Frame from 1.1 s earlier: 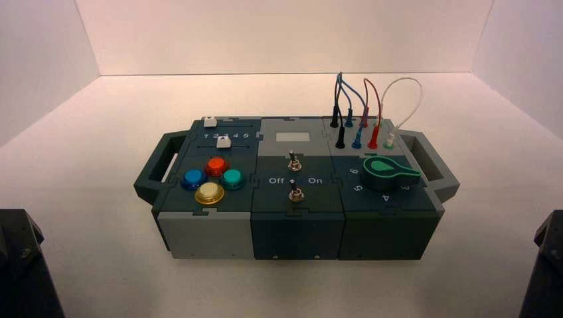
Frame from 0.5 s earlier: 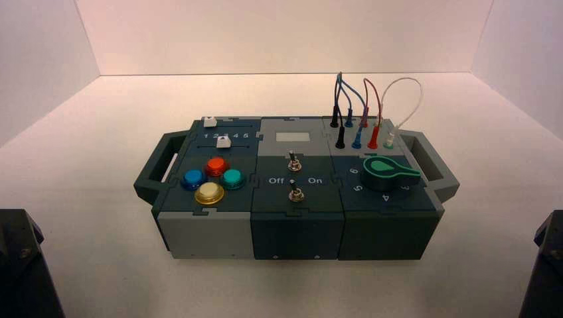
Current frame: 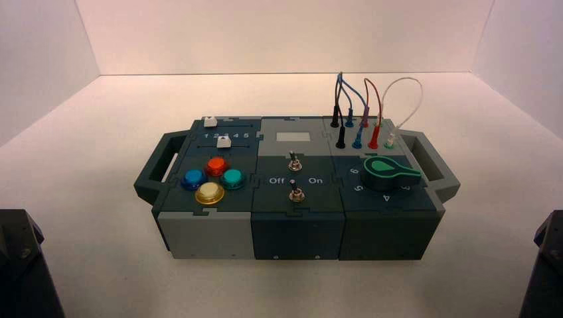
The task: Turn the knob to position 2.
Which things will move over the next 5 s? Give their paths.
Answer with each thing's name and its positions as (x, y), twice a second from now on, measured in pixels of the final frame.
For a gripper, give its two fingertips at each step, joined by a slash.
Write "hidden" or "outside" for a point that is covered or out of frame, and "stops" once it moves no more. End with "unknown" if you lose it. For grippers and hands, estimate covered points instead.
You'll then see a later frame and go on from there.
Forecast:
robot's left gripper: outside (168, 22)/(168, 22) (217, 78)/(217, 78) stops
robot's right gripper: outside outside (473, 27)/(473, 27) (459, 96)/(459, 96) (446, 136)/(446, 137) (435, 169)/(435, 169) (429, 177)/(429, 177) (424, 179)/(424, 179) (420, 172)/(420, 172) (412, 163)/(412, 163) (418, 162)/(418, 162)

